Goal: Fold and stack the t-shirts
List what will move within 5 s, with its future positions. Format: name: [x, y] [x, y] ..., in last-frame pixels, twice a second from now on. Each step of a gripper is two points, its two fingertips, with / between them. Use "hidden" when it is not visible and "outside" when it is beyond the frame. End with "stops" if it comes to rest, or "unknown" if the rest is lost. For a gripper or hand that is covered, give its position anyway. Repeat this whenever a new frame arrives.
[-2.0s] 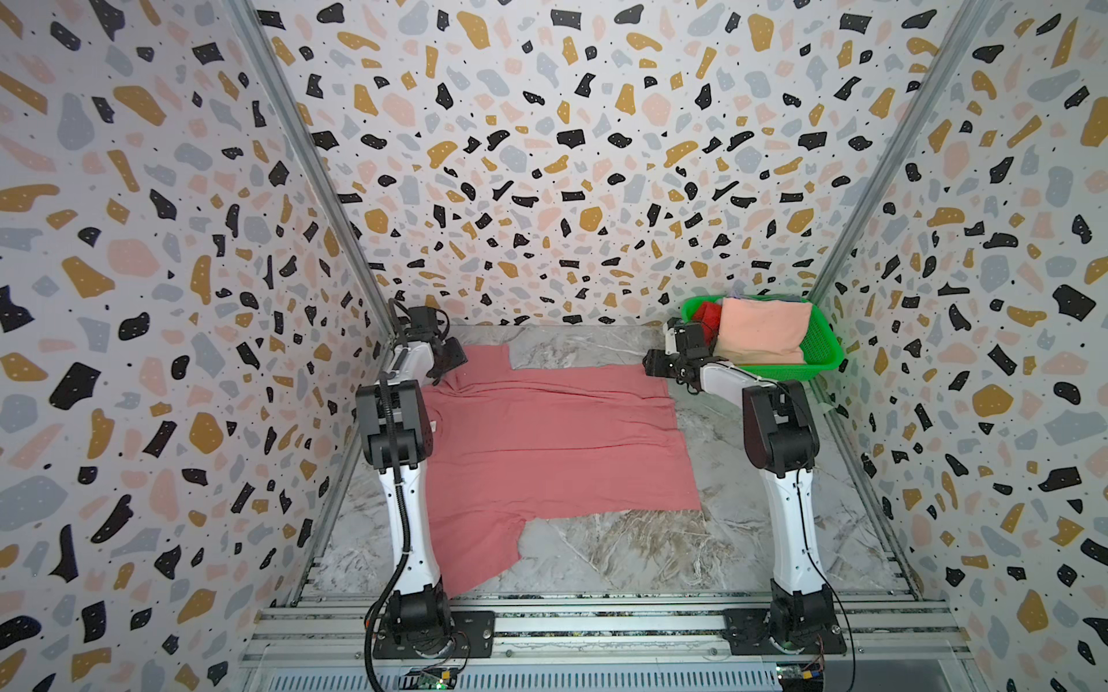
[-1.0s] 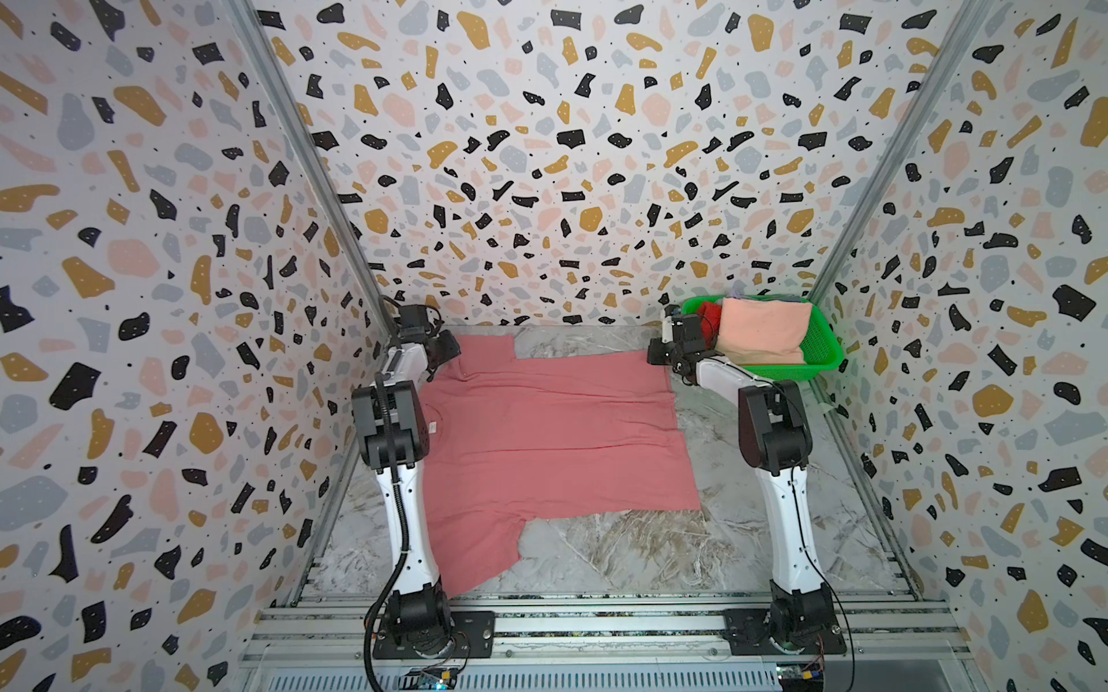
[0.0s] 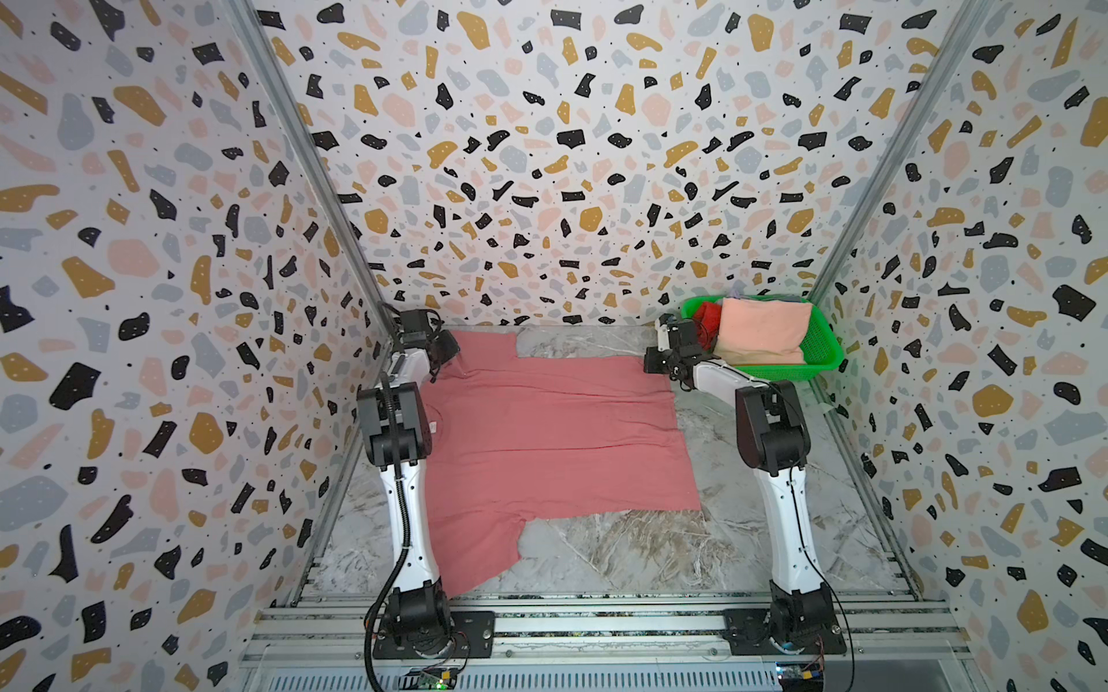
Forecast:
left gripper: [433, 372]/[457, 353] [440, 339]/[450, 330] [435, 367]/[446, 358] [431, 395]/[443, 386] [429, 413]/[441, 404] [433, 396]/[447, 388] [431, 395]/[447, 385] [426, 399]/[445, 387] [429, 389]/[443, 379] [427, 389]/[435, 384] [416, 441]/[424, 434]
right gripper: [646, 360]/[648, 370] [654, 346]/[656, 355] [663, 361]/[665, 373] [672, 376]/[675, 390] [672, 385]/[677, 402] [645, 378]/[655, 395] [637, 382]/[649, 398] [637, 381]/[649, 397] [637, 381]/[649, 398] [642, 382]/[654, 399] [657, 388]/[667, 404]

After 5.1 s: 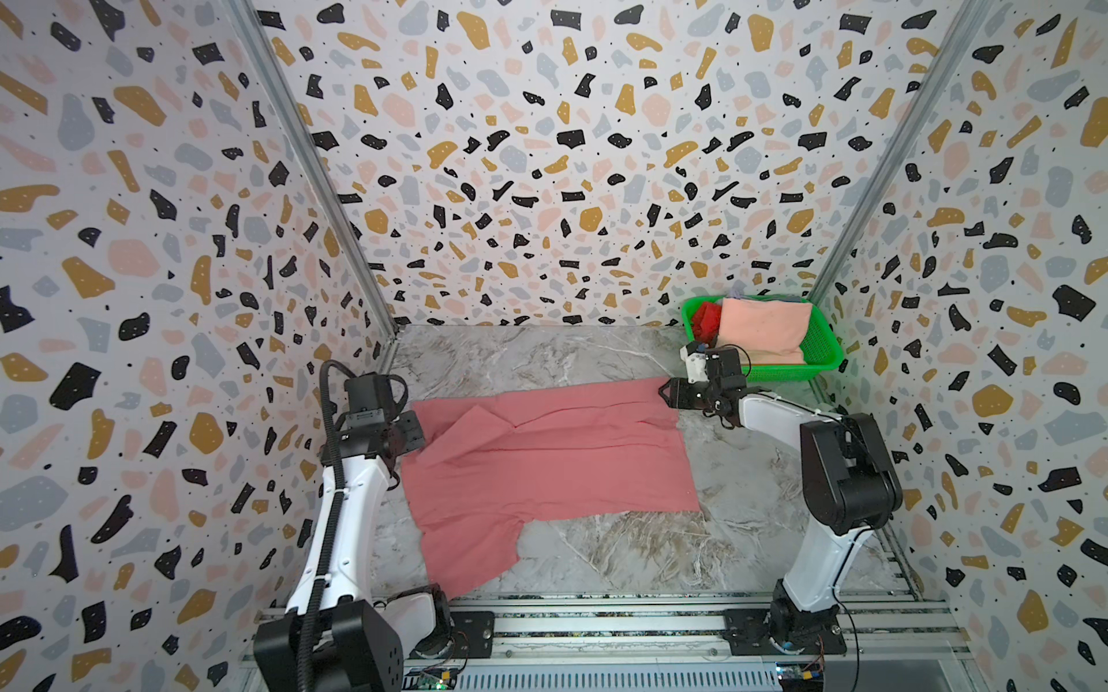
dusty pink t-shirt: [535, 467] [535, 467] [535, 467] [535, 467] [535, 467] [535, 467] [535, 467] [535, 467] [534, 451] [533, 412] [533, 411]
left gripper: [414, 452]/[422, 445] [428, 448]/[451, 432] [454, 446]/[485, 427] [469, 443]/[497, 428] [471, 442]/[499, 427] [475, 448]/[507, 434] [472, 455]/[515, 436] [460, 438]/[498, 414] [457, 431]/[490, 407] [455, 396]/[487, 372] [432, 418]/[468, 391]
right gripper: [660, 389]/[670, 405] [653, 390]/[665, 405] [640, 395]/[654, 409] [643, 400]/[656, 412] [645, 399]/[657, 412] [649, 397]/[661, 411] [651, 396]/[664, 409] [642, 398]/[655, 410] [627, 387]/[639, 399] [616, 351]/[627, 363] [630, 367]/[641, 380]

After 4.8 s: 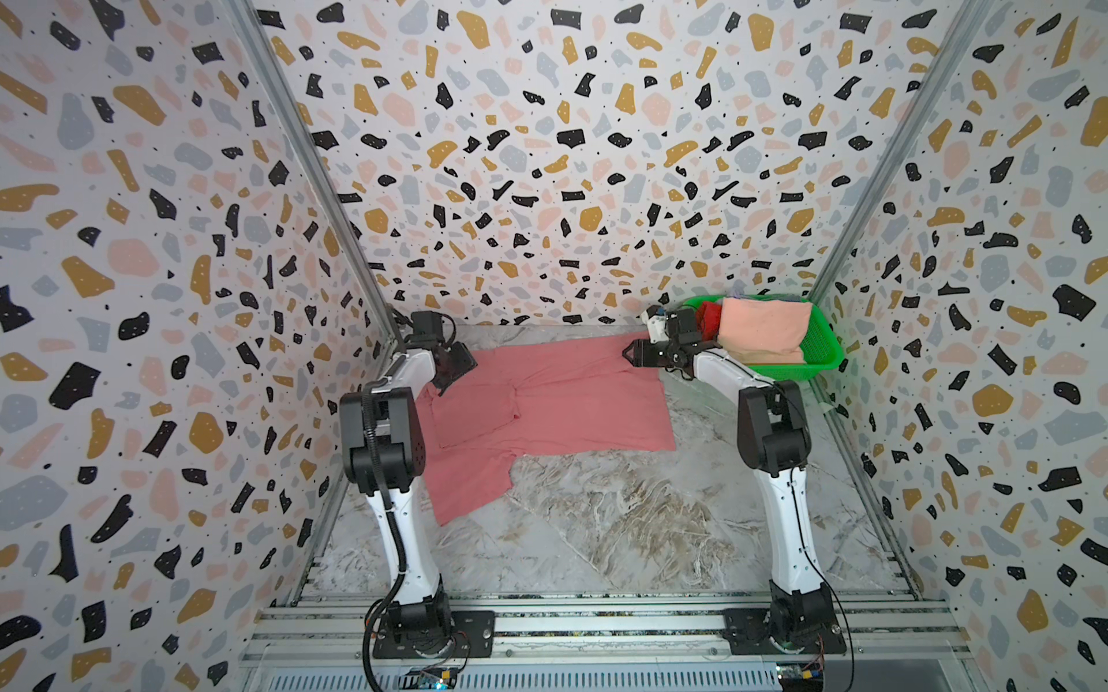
dusty pink t-shirt: [533, 412] [533, 410] [533, 410] [533, 410] [533, 410] [533, 408] [534, 404] [539, 385] stops
left gripper: [440, 389]/[476, 365] [415, 476]/[453, 443] [421, 547]/[455, 509] [421, 531]/[454, 495] [421, 533]/[455, 495] [419, 515]/[452, 473] [417, 486]/[445, 449] [418, 409]/[447, 378] [421, 382]/[448, 354] [428, 383]/[458, 354] [438, 386]/[469, 356]
right gripper: [623, 353]/[634, 365] [643, 396]/[656, 409] [675, 420]/[687, 432] [675, 427]/[687, 439] [661, 434]/[677, 446] [658, 439]/[663, 446] [659, 426]/[663, 433] [650, 380]/[656, 385] [647, 362]/[663, 375] [640, 357]/[665, 375] [634, 353]/[661, 374]

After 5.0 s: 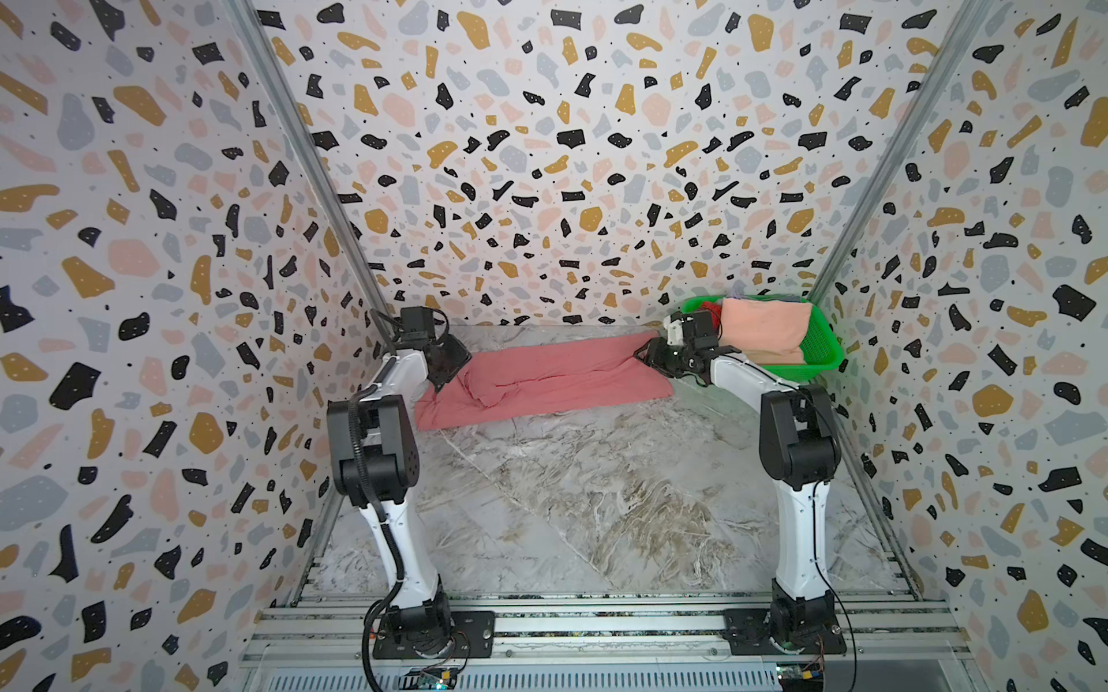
left gripper: [438, 386]/[469, 356] [460, 419]/[490, 393] [467, 384]/[495, 355] [464, 389]/[493, 362] [459, 432]/[490, 410] [459, 424]/[490, 399] [460, 419]/[493, 394] [465, 405]/[497, 382] [473, 380]/[506, 358] [463, 400]/[496, 376] [450, 425]/[483, 399]
right gripper: [634, 353]/[661, 374] [627, 372]/[660, 391] [627, 381]/[661, 400] [627, 380]/[662, 400] [627, 379]/[663, 400] [628, 377]/[665, 397] [624, 369]/[662, 390] [624, 373]/[661, 393] [625, 378]/[661, 397] [623, 366]/[654, 384] [621, 352]/[646, 369]

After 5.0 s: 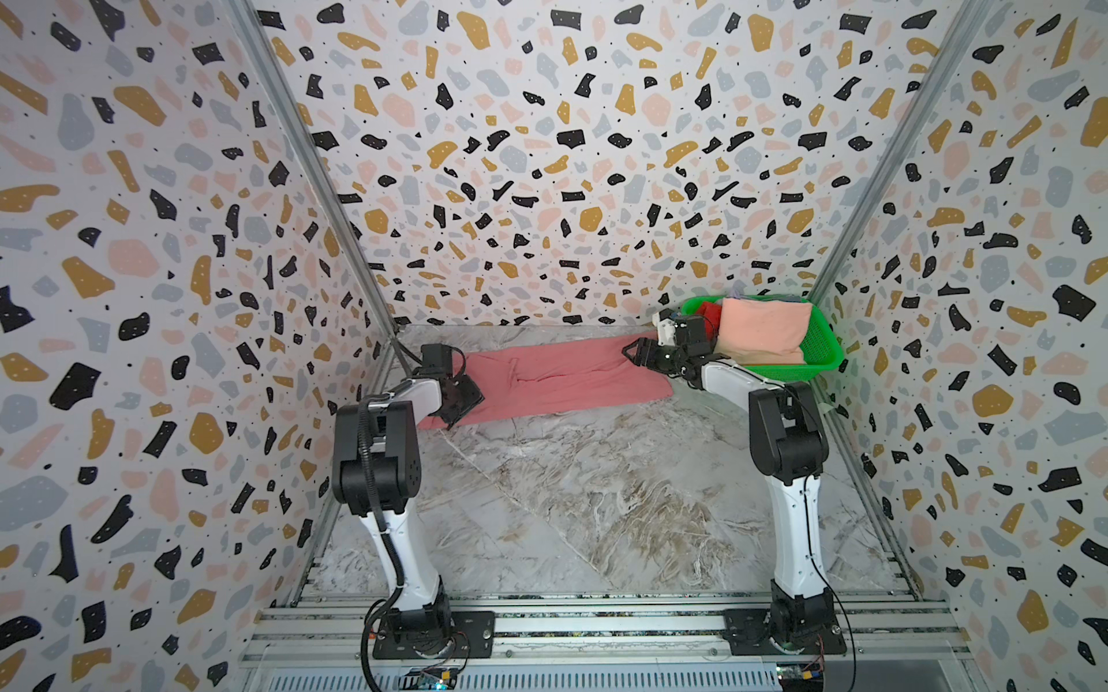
dusty pink t-shirt: [542, 379] [542, 380] [544, 388] [558, 428] [560, 434] [568, 440] [584, 442] stops
left gripper: [450, 426]/[483, 400] [446, 418]/[476, 389] [443, 391]/[469, 363] [485, 371]/[517, 346] [497, 376]/[530, 352] [518, 379]/[555, 358] [539, 381]/[578, 362] [537, 385]/[572, 367] [553, 488]/[567, 475] [562, 544]/[570, 532] [563, 550]/[569, 543]
right gripper: [621, 351]/[646, 368] [618, 371]/[641, 385] [608, 424]/[625, 434] [581, 489]/[606, 489] [577, 479]/[600, 485] [580, 477]/[600, 488] [596, 482]/[615, 495] [616, 475]/[635, 490] [647, 506]/[664, 519] [653, 533]/[670, 541] [655, 541]/[664, 546]

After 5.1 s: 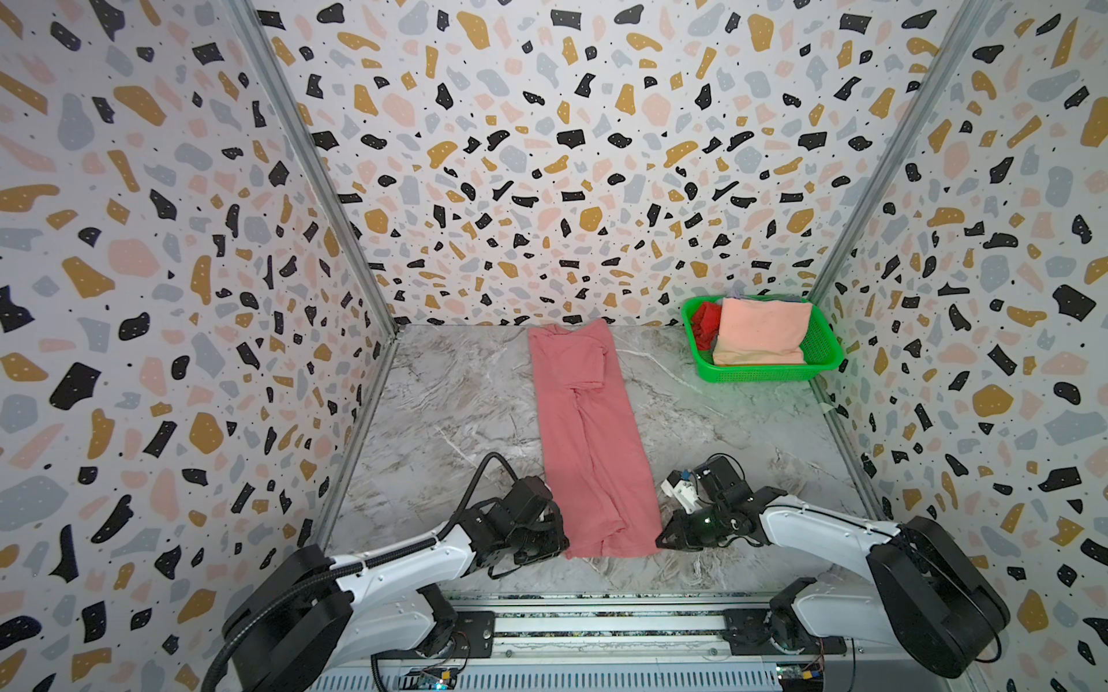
dusty pink t-shirt: [592, 439] [589, 438] [585, 408] [582, 401] [582, 399] [582, 398] [582, 398] [592, 421] [610, 445] [613, 431] [611, 417]
left gripper: [563, 550]/[568, 543] [566, 529]/[570, 522] [554, 424]/[556, 417] [537, 412]/[550, 400] [527, 414]/[541, 401] [540, 461]/[553, 452] [548, 460]/[556, 454] [552, 469]/[556, 464] [564, 470]/[568, 465] [587, 397]/[591, 392] [566, 389]/[580, 375]
right gripper: [656, 541]/[663, 547] [639, 507]/[646, 512] [616, 405]/[623, 412] [610, 396]/[629, 404] [635, 407]/[655, 419] [628, 449]/[645, 460] [624, 450]/[633, 456] [630, 459]/[637, 464] [636, 480]/[641, 485] [644, 416]/[651, 422] [639, 379]/[658, 394]

